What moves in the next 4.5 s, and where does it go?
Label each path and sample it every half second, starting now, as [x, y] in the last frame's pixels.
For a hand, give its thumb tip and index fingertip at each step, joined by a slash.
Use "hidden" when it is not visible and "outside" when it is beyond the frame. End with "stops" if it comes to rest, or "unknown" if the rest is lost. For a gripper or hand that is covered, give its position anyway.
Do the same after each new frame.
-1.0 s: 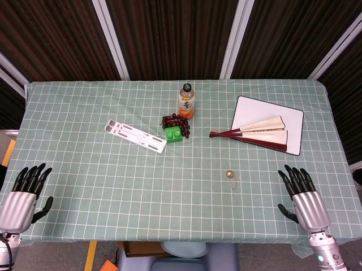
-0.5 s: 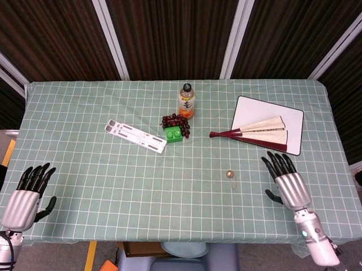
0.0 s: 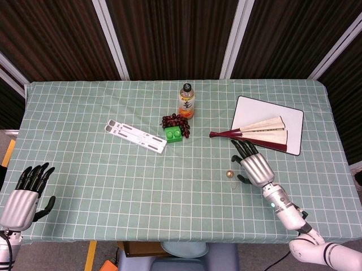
small golden bell with cord loop: [231, 177] [231, 177] [231, 177] [231, 177] [228, 174] [224, 170] [227, 176] [225, 178] [221, 178] [222, 178]
right robot hand: [238, 176]/[232, 160] [232, 176]/[229, 168] [231, 175]/[229, 169] [231, 174]/[230, 170] [229, 172]/[227, 168] [225, 168]/[224, 165] [228, 175]/[227, 172] [226, 177]/[225, 173] [222, 176]/[220, 173] [226, 174]/[217, 163]

